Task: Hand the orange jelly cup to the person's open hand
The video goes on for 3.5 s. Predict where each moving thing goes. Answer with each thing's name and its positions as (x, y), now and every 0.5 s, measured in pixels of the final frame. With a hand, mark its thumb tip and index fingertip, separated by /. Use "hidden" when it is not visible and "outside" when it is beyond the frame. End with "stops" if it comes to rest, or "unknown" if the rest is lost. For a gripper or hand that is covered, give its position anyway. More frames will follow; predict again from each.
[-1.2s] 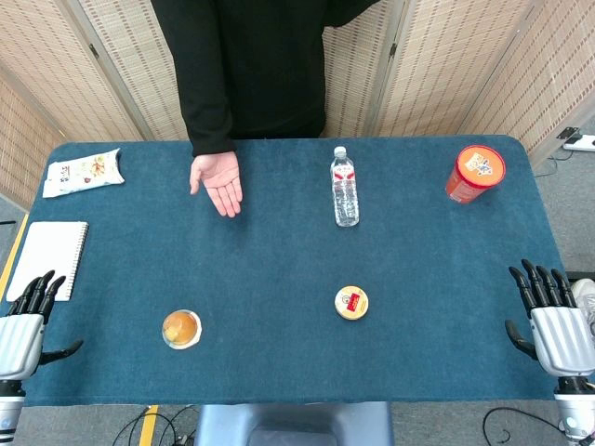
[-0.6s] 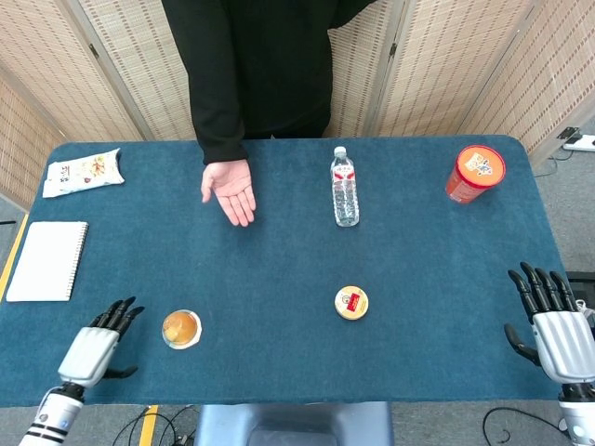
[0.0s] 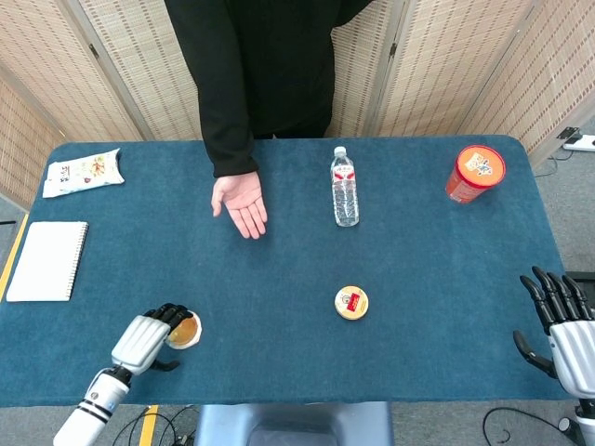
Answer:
orange jelly cup: (181, 329) (180, 330) (178, 326) (202, 281) (231, 234) (231, 224) (225, 225) (220, 227)
left robot hand: (179, 363)/(192, 315) (179, 353)/(191, 315) (182, 341)/(186, 312) (206, 297)/(212, 266) (234, 248)/(242, 218) (235, 240)/(247, 199) (215, 264)/(231, 199) (122, 314)/(115, 248)
right robot hand: (516, 332)/(521, 276) (519, 331)/(528, 277) (517, 334)/(524, 279) (517, 329)/(523, 275) (525, 321)/(534, 266) (528, 319)/(540, 263) (520, 326)/(527, 270) (510, 329)/(513, 274)
person's hand: (216, 215)/(245, 237) (223, 220)/(251, 240) (230, 223)/(248, 244) (218, 222)/(239, 245) (212, 221)/(234, 246) (211, 224)/(235, 248) (200, 223)/(228, 248) (193, 224)/(225, 250)

